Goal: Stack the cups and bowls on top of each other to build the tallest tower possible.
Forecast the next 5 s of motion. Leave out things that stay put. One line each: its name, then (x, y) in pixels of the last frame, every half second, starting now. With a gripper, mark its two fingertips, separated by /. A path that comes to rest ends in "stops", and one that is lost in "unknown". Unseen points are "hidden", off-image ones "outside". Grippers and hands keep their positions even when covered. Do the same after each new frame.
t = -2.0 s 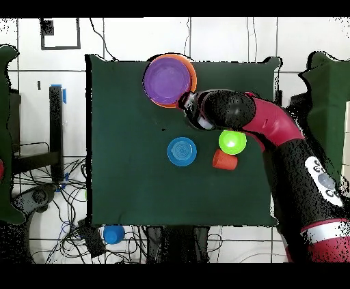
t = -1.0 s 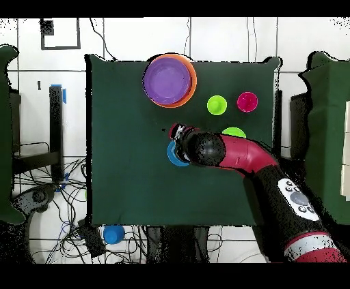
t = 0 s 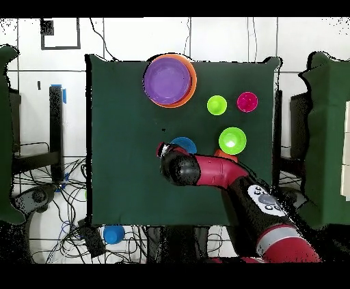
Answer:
blue bowl: (182, 152) (182, 152) (182, 152) (186, 156) (189, 157) (189, 153) (188, 148) hidden (192, 93) (187, 86) hidden
gripper: (166, 145)/(176, 148) (166, 149)/(176, 152) (166, 154)/(175, 158) (171, 157)/(173, 157) (176, 153)/(176, 153) (176, 147)/(176, 147) (174, 142)/(174, 142) (179, 120)/(179, 120) (181, 90)/(181, 90) (176, 74)/(176, 74) (172, 70)/(172, 70)

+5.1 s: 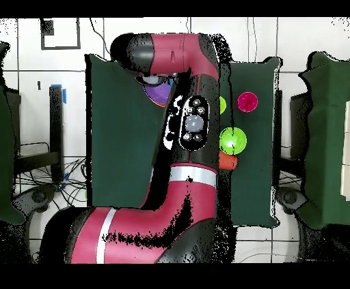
gripper: (170, 70)/(170, 70) (164, 70)/(164, 70) (158, 73)/(158, 73) (157, 74)/(157, 74) (157, 78)/(157, 78) (156, 78)/(156, 78) (154, 77)/(159, 78) (149, 74)/(160, 77) (162, 73)/(172, 78) (184, 82)/(195, 89) (193, 99)/(203, 106)

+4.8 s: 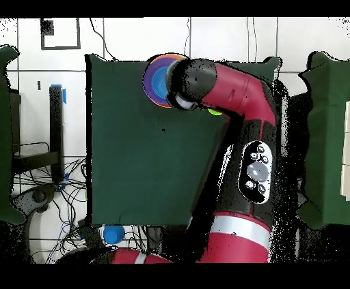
gripper: (189, 90)/(199, 97) (195, 108)/(205, 115) (196, 118)/(205, 125) (193, 119)/(203, 126) (191, 118)/(200, 125) (190, 121)/(200, 128) (192, 123)/(201, 129) (194, 123)/(204, 129) (205, 111)/(214, 117) (213, 102)/(222, 108) (217, 102)/(226, 108)

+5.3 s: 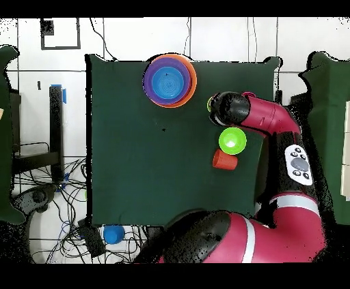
pink cup: (247, 102) (247, 102) hidden (247, 102) (247, 98) (247, 93) (246, 90) stops
gripper: (221, 102)/(230, 108) (228, 103)/(237, 109) (234, 102)/(243, 108) (242, 105)/(250, 111) (241, 101)/(249, 107) (240, 95)/(249, 101) (238, 94)/(246, 99) (237, 93)/(245, 99) (237, 94)/(246, 99) (239, 93)/(248, 98) (241, 93)/(250, 99)

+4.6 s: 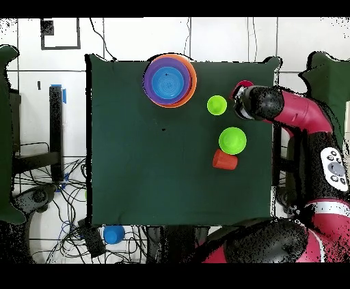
gripper: (239, 93)/(248, 98) (241, 94)/(250, 99) (243, 97)/(252, 103) (247, 95)/(255, 101) (249, 92)/(257, 98) (249, 93)/(257, 99) (248, 96)/(256, 102) (247, 95)/(256, 101) (251, 86)/(259, 92) (254, 83)/(262, 90) (249, 88)/(257, 93)

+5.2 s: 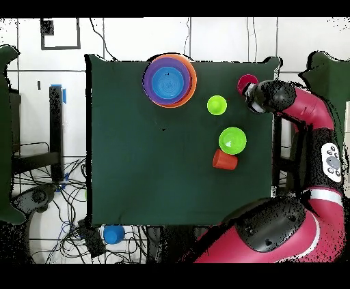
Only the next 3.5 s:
pink cup: (248, 85) (243, 87) (242, 88) (234, 85) (214, 77) (197, 74) (188, 75) (185, 73)
gripper: (248, 89)/(256, 95) (250, 91)/(250, 91) (250, 91)/(250, 91) (243, 86)/(243, 86) (224, 75)/(224, 75) (207, 74)/(207, 74) (198, 76)/(198, 76) (197, 74)/(197, 74)

